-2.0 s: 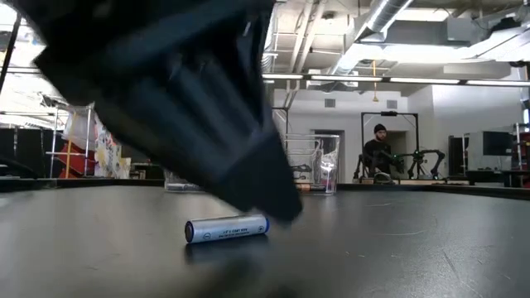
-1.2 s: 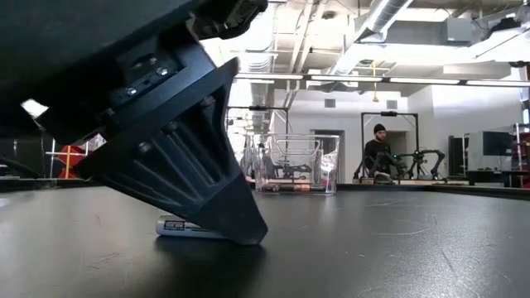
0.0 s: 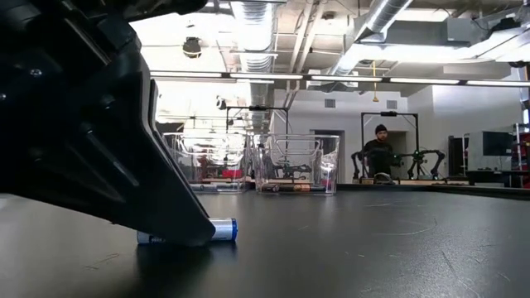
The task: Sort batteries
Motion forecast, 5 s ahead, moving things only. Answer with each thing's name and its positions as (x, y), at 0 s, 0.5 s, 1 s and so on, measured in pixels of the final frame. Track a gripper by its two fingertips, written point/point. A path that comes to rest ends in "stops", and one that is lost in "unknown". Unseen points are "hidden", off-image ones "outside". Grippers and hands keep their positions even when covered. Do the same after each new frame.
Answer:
silver and blue battery: (187, 231) (191, 223) (240, 132) (241, 106) (225, 144) (213, 172) (208, 179) (202, 186) stops
robot's left gripper: outside (175, 249)/(175, 254) (248, 135)/(249, 136) (250, 107)/(251, 107) (227, 148)/(228, 148) (215, 178)/(215, 178) (217, 176)/(217, 177) (202, 163)/(201, 168) (214, 133)/(216, 136) (229, 71)/(233, 69) (253, 46)/(256, 40)
robot's right gripper: outside outside outside (479, 141)/(482, 155) (381, 151)/(393, 159) (355, 153)/(367, 160) (351, 152)/(364, 159) (359, 157)/(371, 163) (390, 172)/(396, 171) (435, 171)/(434, 166) (421, 156)/(416, 152)

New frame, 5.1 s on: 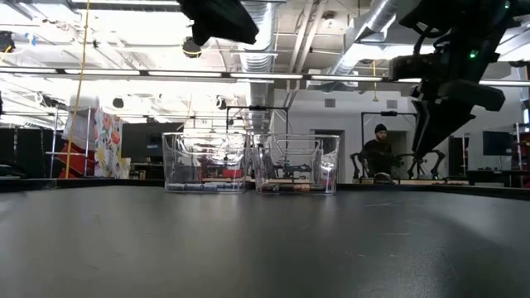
robot's left gripper: (255, 42)/(256, 34) (193, 38)/(188, 25) (151, 87)/(146, 78) (144, 72)/(139, 64) (139, 62)/(133, 54) (138, 82)/(132, 74) stops
robot's right gripper: (421, 156)/(416, 152) (421, 156)/(416, 152) (403, 152)/(401, 149) (392, 150)/(392, 148) (393, 151)/(392, 148) (397, 165)/(396, 162) (417, 137)/(412, 143) (443, 82)/(430, 95) (437, 66)/(425, 78) (424, 80)/(416, 90) (422, 98)/(414, 106)

